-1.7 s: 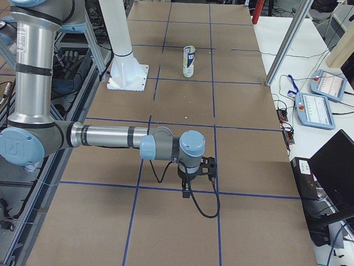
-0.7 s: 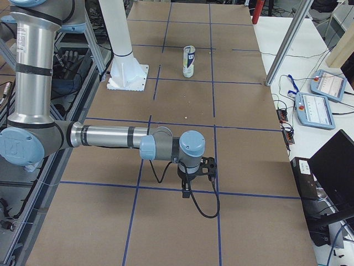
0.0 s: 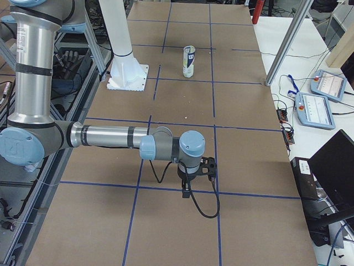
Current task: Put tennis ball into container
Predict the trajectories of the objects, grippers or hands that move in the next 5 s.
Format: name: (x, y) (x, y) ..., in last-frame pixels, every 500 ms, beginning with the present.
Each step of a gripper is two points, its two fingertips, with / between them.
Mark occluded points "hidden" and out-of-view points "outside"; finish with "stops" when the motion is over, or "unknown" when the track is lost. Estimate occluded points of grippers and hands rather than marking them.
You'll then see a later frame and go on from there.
right gripper: outside outside (208, 11)/(208, 6) (202, 30)/(202, 24) (198, 38)/(198, 32) (195, 47)/(195, 40) (192, 52)/(192, 46) (190, 53)/(190, 48) (190, 43)/(190, 39) (191, 38)/(191, 33) (193, 38)/(193, 33)

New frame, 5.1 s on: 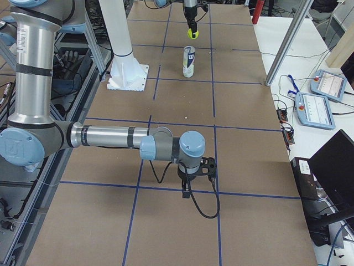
yellow tennis ball: (193, 34) (192, 39) (192, 43) (191, 47) (190, 49) stops
right gripper: (194, 38)/(193, 33) (193, 43)/(192, 38) (193, 48)/(191, 43) (192, 48)/(191, 42) (192, 46)/(190, 41) (193, 42)/(192, 36) (197, 28)/(197, 22) (204, 16)/(203, 11) outside outside outside

